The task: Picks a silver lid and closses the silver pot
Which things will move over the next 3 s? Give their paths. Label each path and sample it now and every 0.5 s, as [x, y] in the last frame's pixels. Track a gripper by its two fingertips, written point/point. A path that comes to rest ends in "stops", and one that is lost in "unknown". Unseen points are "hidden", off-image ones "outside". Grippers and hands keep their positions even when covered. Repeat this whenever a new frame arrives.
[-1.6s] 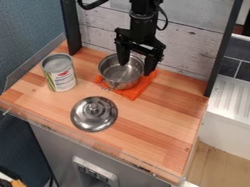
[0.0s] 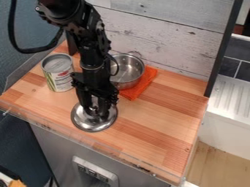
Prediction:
silver lid: [94, 114] [103, 100] [111, 87] [119, 74] [121, 70] [121, 69] [121, 68]
black robot gripper: [87, 112]/[103, 118] [96, 98]/[110, 102] [105, 83]/[117, 87] [115, 68]/[124, 72] [117, 64]/[127, 68] [117, 62]/[128, 66] [117, 61]/[129, 65]

